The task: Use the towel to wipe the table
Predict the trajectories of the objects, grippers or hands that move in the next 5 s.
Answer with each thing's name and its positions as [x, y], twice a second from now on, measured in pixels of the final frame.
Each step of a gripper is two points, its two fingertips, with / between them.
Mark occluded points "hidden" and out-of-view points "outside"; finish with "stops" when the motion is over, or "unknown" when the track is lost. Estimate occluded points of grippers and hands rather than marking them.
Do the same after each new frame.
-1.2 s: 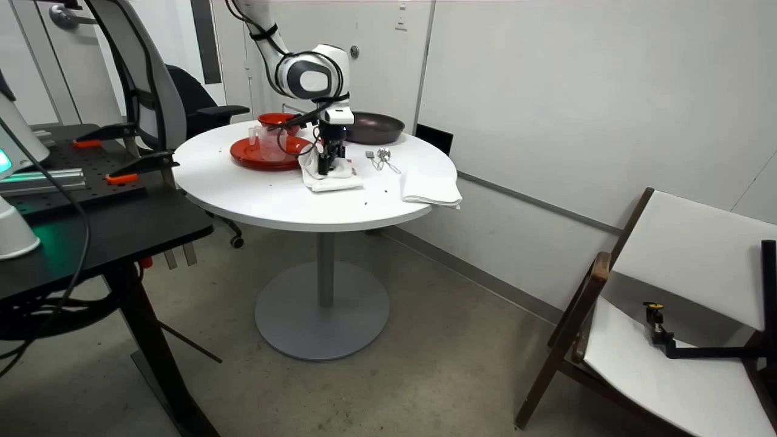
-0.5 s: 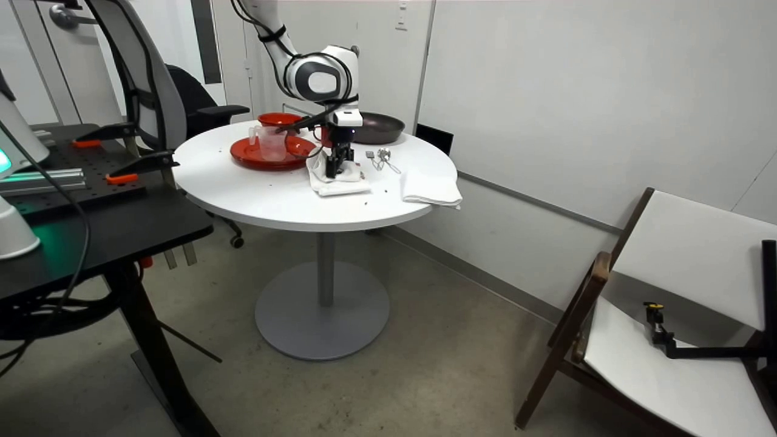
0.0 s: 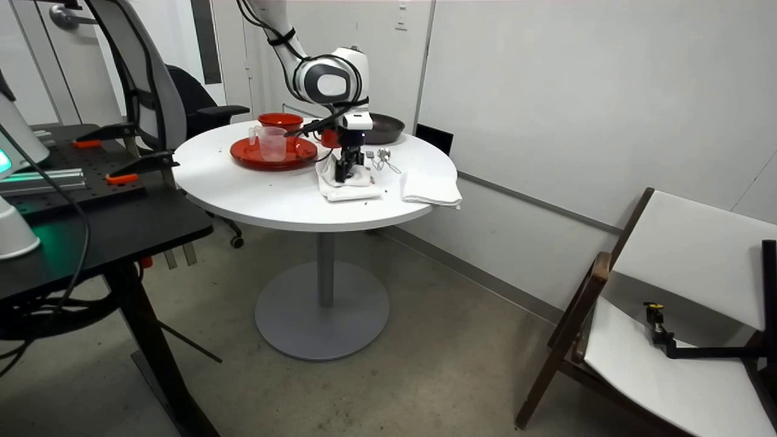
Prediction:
white folded towel: [347, 180] [344, 178] [341, 176] [339, 174] [339, 174] [339, 174] [337, 174] stops
gripper: [350, 187]/[350, 187] [351, 188]/[351, 188] [345, 185]/[345, 185] [340, 181]/[340, 181] [340, 181]/[340, 181] [340, 181]/[340, 181] [338, 183]/[339, 182] [330, 187]/[338, 182] [328, 184]/[339, 177] [332, 164]/[341, 157] [330, 139]/[334, 133]

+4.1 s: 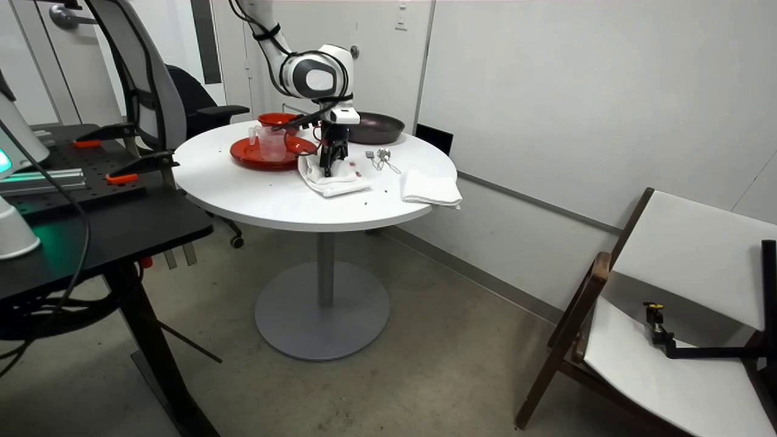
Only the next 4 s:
gripper: [329, 181]/[339, 173] [332, 158]/[341, 151] [329, 132]/[331, 126] [319, 105]/[310, 99] [299, 92]/[285, 86] [273, 80]/[260, 73] [247, 57]/[235, 49] [230, 51]/[218, 43] [229, 56]/[218, 48]

